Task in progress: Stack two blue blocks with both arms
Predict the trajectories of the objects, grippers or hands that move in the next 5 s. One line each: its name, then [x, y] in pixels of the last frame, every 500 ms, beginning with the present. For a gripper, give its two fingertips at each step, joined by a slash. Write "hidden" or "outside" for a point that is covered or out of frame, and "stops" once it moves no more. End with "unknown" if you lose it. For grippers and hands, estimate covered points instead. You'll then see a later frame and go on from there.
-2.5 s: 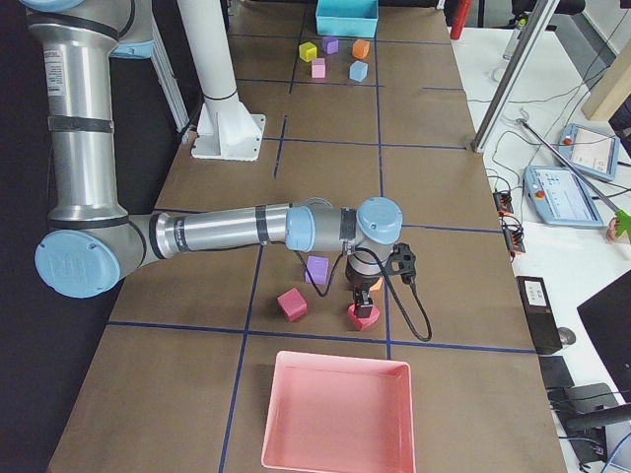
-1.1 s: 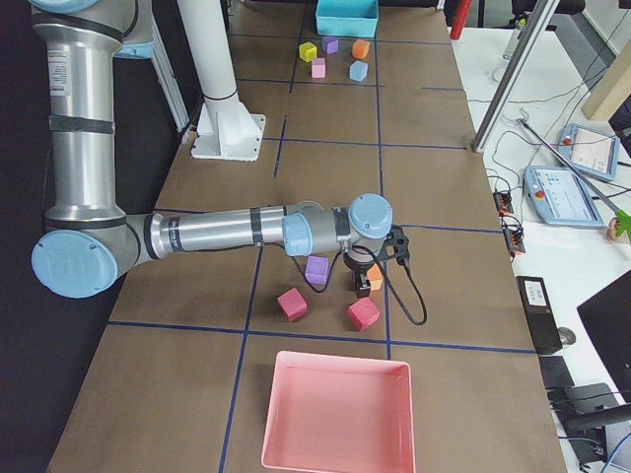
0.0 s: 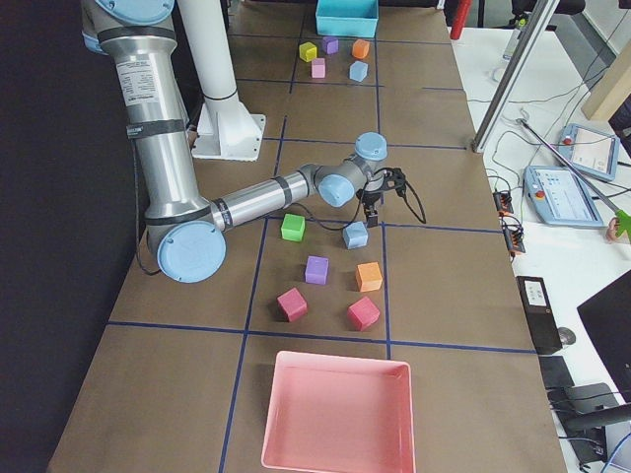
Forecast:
light blue block: [355, 236] [355, 236] [355, 230] [355, 215] [355, 200] [352, 160] [352, 145] [351, 135] stops
robot's right gripper: [365, 204]/[370, 226] [360, 215]/[365, 236] [354, 224]/[360, 245] [352, 231]/[356, 245] [353, 205]/[356, 218] [353, 147]/[351, 159] [355, 136]/[352, 146] [353, 132]/[351, 142] [351, 134]/[349, 143] stops

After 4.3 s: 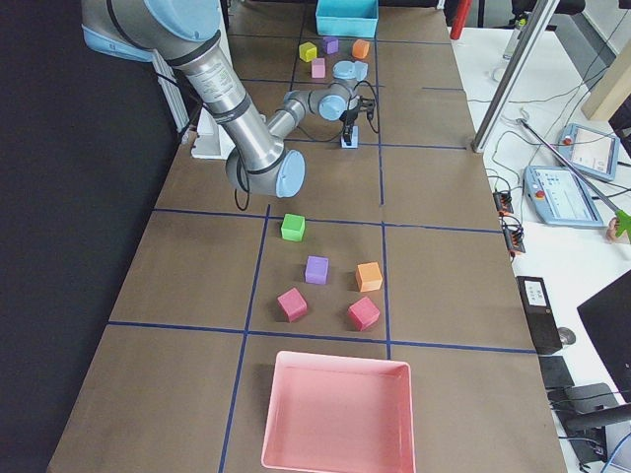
robot's left gripper: outside outside outside outside/[360, 2] [366, 29]/[361, 37] [364, 50]/[354, 58] [366, 52]/[356, 61] [367, 55]/[357, 65] [366, 58]/[357, 68] [364, 62]/[355, 72] [363, 66]/[354, 76]
robot's right gripper: [350, 135]/[348, 145] [348, 135]/[347, 147] [351, 122]/[349, 138] [353, 103]/[350, 122] [358, 115]/[355, 136] [363, 135]/[361, 157] [361, 150]/[361, 171] [361, 152]/[361, 174] stops

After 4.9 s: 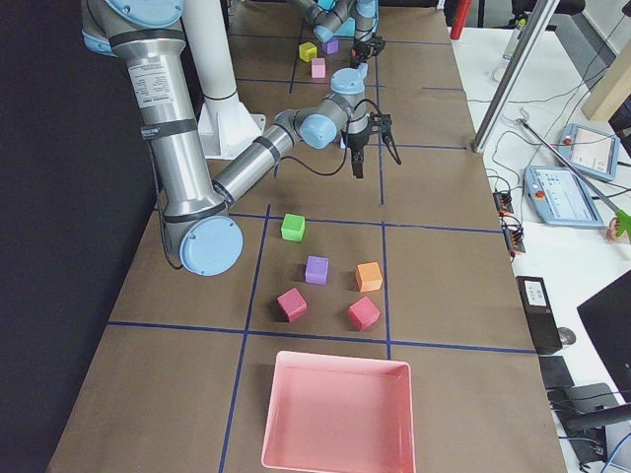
robot's left gripper: [363, 65]/[354, 75] [361, 70]/[356, 78] [364, 75]/[361, 81] [350, 96]/[349, 103] [351, 112]/[351, 121] [351, 118]/[352, 128] [348, 122]/[348, 132] [348, 122]/[348, 132] [348, 123]/[348, 133] stops

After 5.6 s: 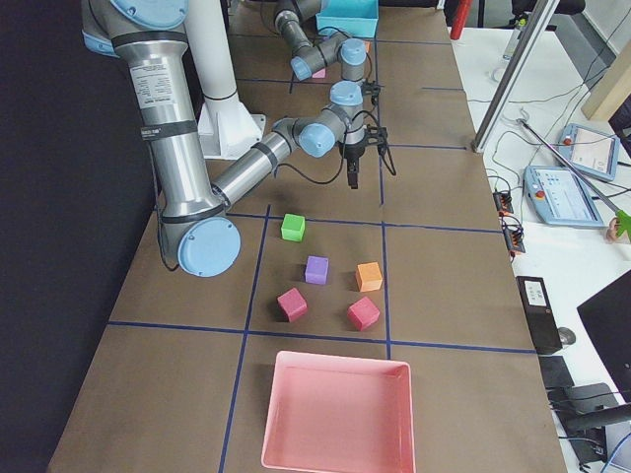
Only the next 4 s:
robot's left gripper: [350, 118]/[348, 133] [353, 87]/[352, 100] [370, 43]/[365, 56] [378, 4]/[371, 14] outside outside stops
robot's right gripper: [356, 167]/[355, 188] [356, 169]/[356, 190] [369, 202]/[373, 227] [364, 255]/[372, 286] [351, 274]/[359, 307] [348, 277]/[355, 310] [348, 276]/[356, 309] [351, 274]/[359, 306] [354, 269]/[363, 301]

